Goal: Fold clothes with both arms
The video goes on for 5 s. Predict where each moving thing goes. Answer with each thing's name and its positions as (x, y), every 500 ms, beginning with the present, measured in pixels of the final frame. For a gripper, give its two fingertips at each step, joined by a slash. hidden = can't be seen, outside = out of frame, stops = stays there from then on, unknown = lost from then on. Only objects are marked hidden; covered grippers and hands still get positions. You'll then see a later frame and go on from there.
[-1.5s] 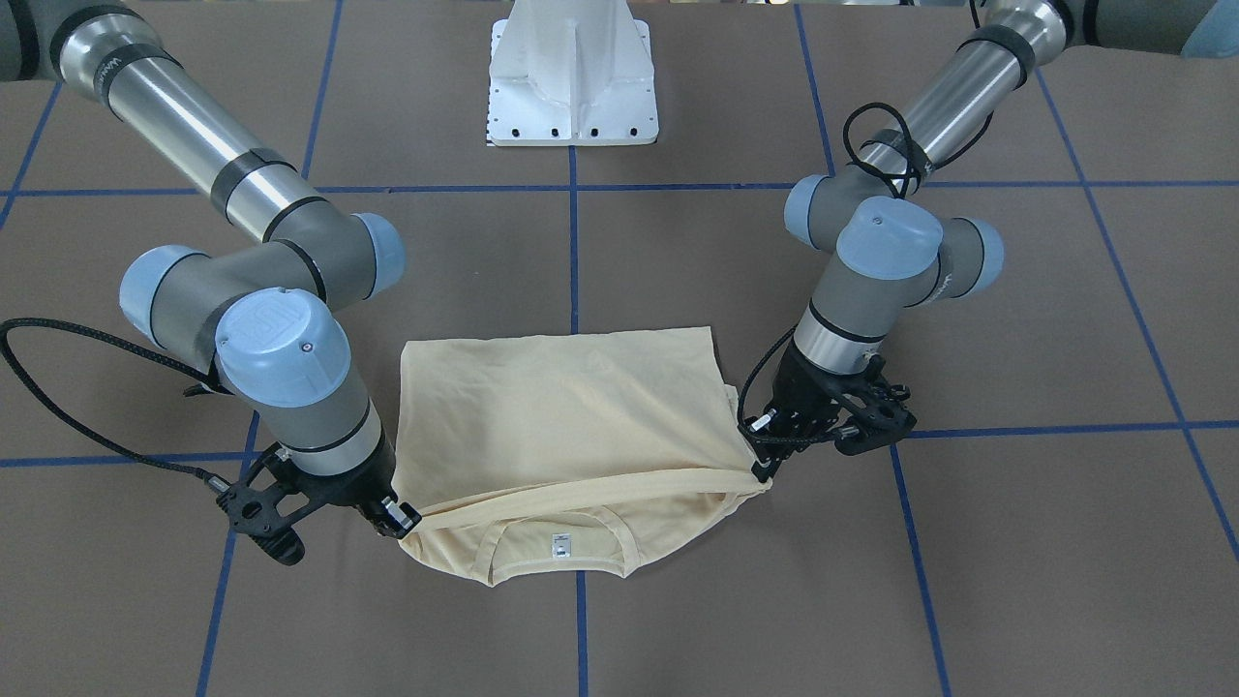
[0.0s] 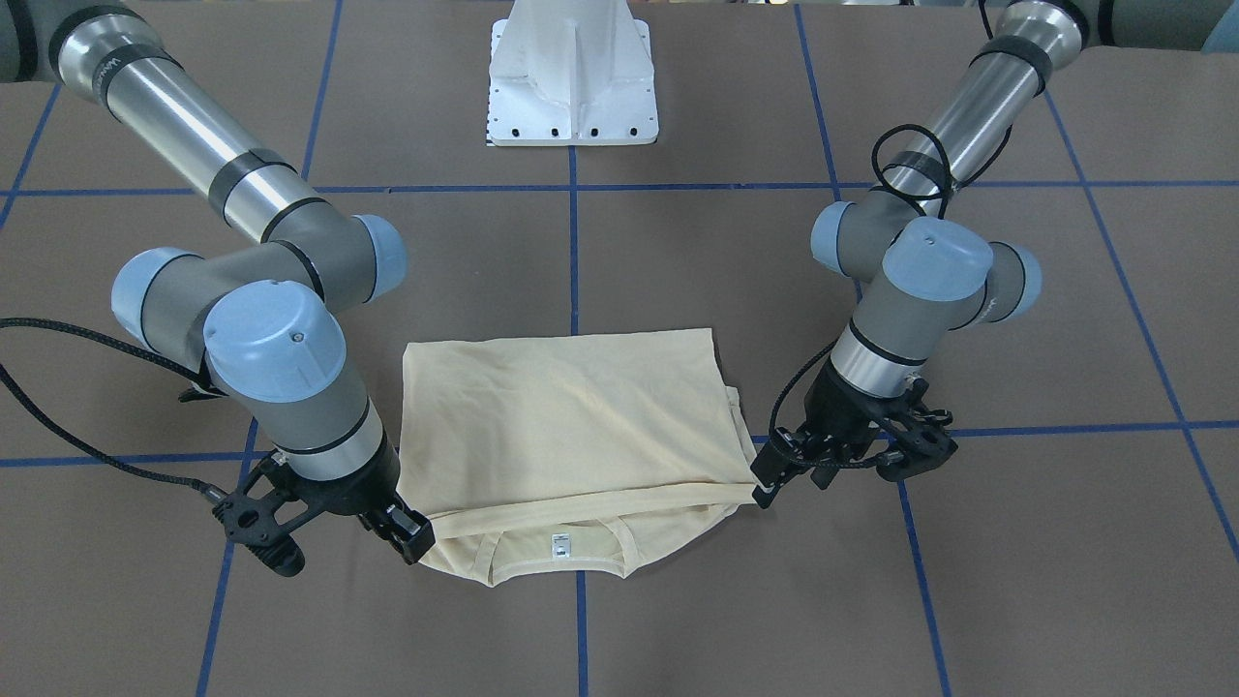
cream T-shirt: (567, 449) (567, 449) (567, 449) (567, 449) (567, 449) (558, 442) (542, 405) (517, 325) (511, 304) stops
robot's left gripper: (812, 488)/(762, 503) (816, 457)/(761, 466) (818, 443)/(764, 449) (815, 439)/(760, 444) (815, 438)/(760, 443) (814, 438)/(759, 443) (801, 423)/(744, 423) (770, 379)/(713, 370) (747, 315)/(695, 315) (712, 291)/(667, 295) (703, 302)/(665, 307)
robot's right gripper: (412, 554)/(377, 526) (396, 448)/(359, 418) (416, 394)/(389, 364) (425, 374)/(400, 347) (429, 363)/(405, 339) (421, 350)/(419, 347) (408, 288)/(407, 287) (476, 150)/(475, 149) (481, 142)/(458, 130) (435, 192)/(406, 168) (426, 219)/(398, 192)

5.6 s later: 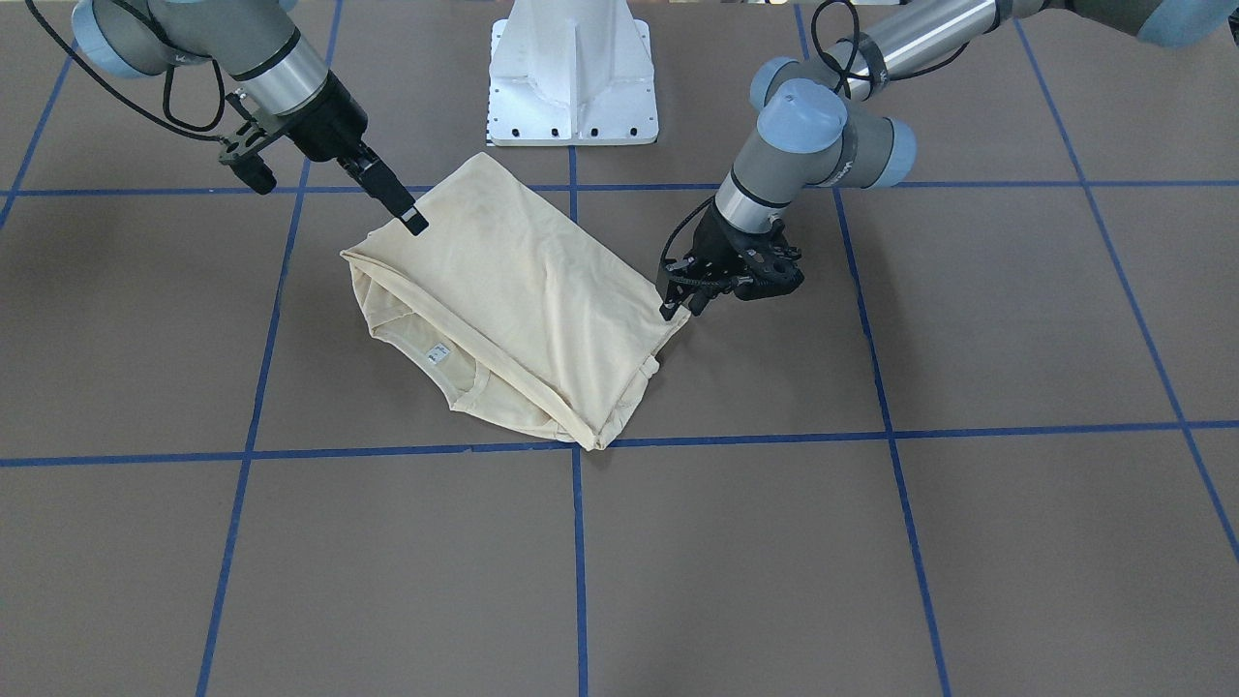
cream T-shirt: (511, 304) (527, 323) (543, 343) (558, 363) (565, 370) (571, 376) stops
robot's left gripper: (692, 312)/(664, 317) (688, 317)/(669, 320) (697, 348)/(696, 348) (697, 458)/(696, 458) (702, 509)/(685, 511) (724, 493)/(675, 496) stops
robot's right gripper: (422, 231)/(394, 204) (423, 231)/(394, 203) (423, 232)/(395, 204) (422, 257)/(396, 228) (451, 283)/(423, 253) (501, 279)/(469, 251) (504, 265)/(469, 237) (504, 263)/(475, 239) (505, 262)/(479, 240) (507, 264)/(480, 241) (500, 260)/(494, 254)

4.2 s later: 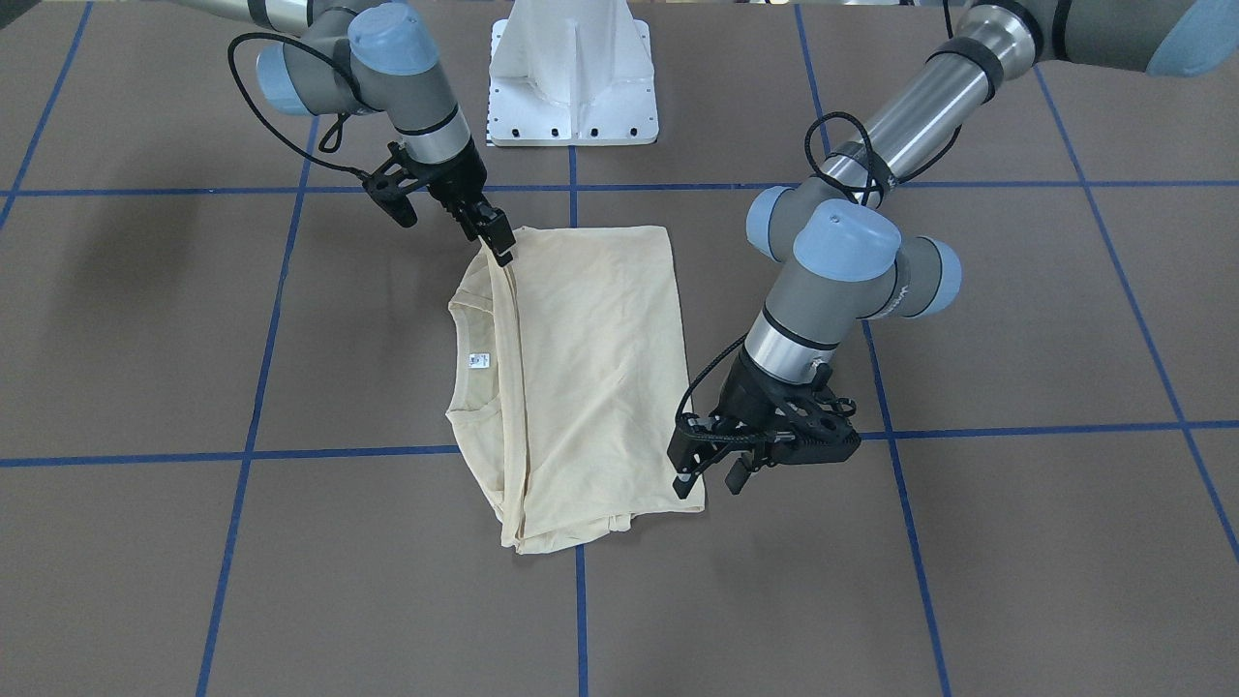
cream T-shirt: (575, 379) (575, 379) (575, 379) (575, 379) (574, 375) (573, 370) (573, 370) (573, 370) (573, 370) (573, 368) (567, 334)
robot's left gripper: (729, 490)/(680, 493) (729, 490)/(681, 493) (730, 489)/(682, 492) (747, 454)/(702, 455) (746, 358)/(711, 362) (701, 248)/(676, 255) (671, 221)/(649, 230) (663, 215)/(644, 223) (661, 220)/(645, 226) (651, 222)/(649, 223) (649, 185)/(649, 185)
robot's right gripper: (506, 263)/(477, 240) (506, 264)/(484, 243) (499, 258)/(498, 257) (501, 250)/(499, 249) (494, 240)/(493, 239) (491, 229)/(490, 228) (491, 228)/(490, 227) (491, 228)/(490, 227) (492, 228)/(490, 227) (492, 227)/(491, 226) (485, 198)/(484, 197)

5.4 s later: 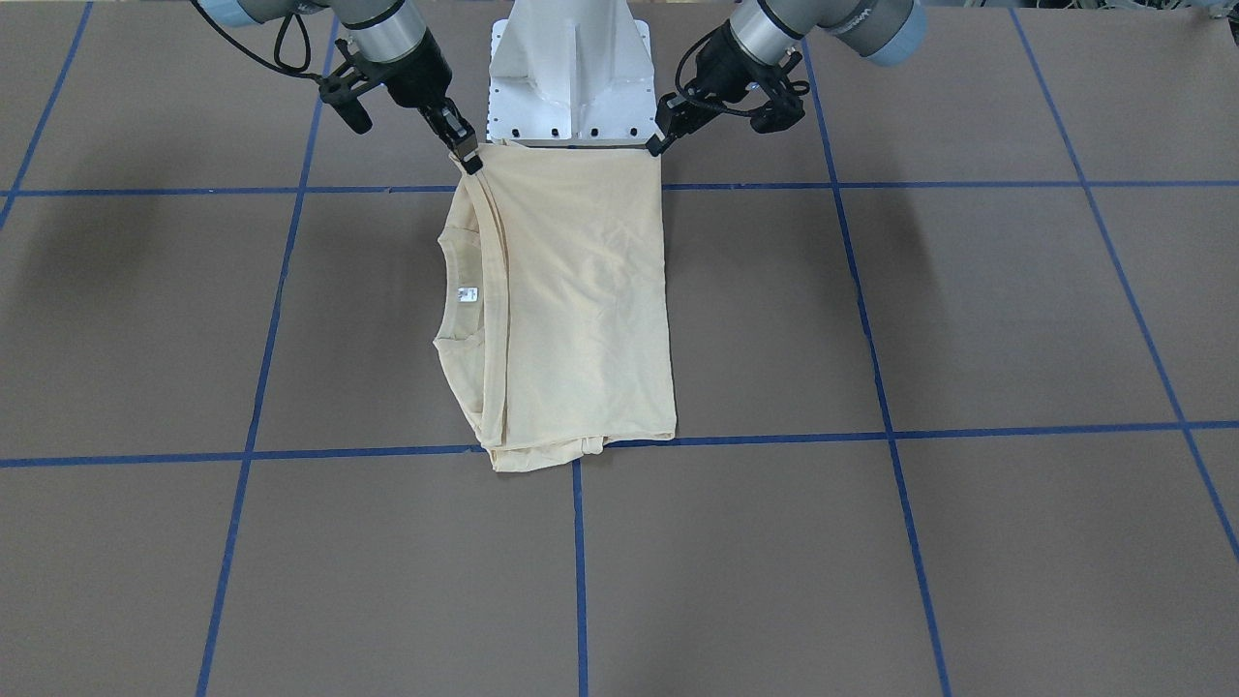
cream T-shirt: (561, 304) (563, 341) (564, 369) (566, 379) (567, 387) stops
robot's left gripper: (651, 155)/(651, 155) (653, 244)/(653, 244) (681, 350)/(681, 350) (686, 392)/(686, 392) (681, 421)/(681, 421) (738, 474)/(712, 486) (783, 485)/(751, 496) (938, 473)/(897, 467) (1176, 432)/(1126, 416) outside/(1224, 329) outside/(1236, 280)
robot's right gripper: (476, 173)/(475, 172) (474, 271)/(473, 270) (475, 361)/(474, 360) (482, 410)/(481, 408) (483, 442)/(482, 439) (480, 515)/(457, 476) (433, 544)/(393, 487) (212, 533)/(150, 501) outside outside outside

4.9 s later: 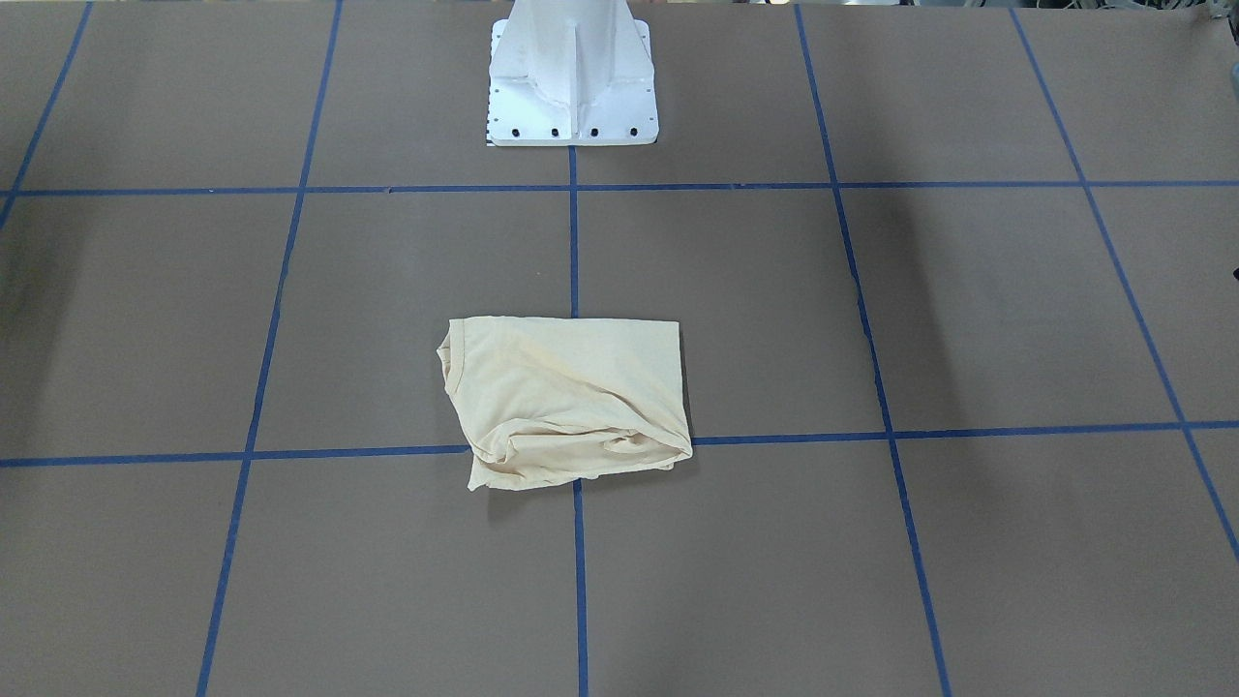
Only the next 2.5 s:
robot's left gripper: outside outside/(1225, 273) outside/(1236, 299) outside outside outside/(1237, 266)

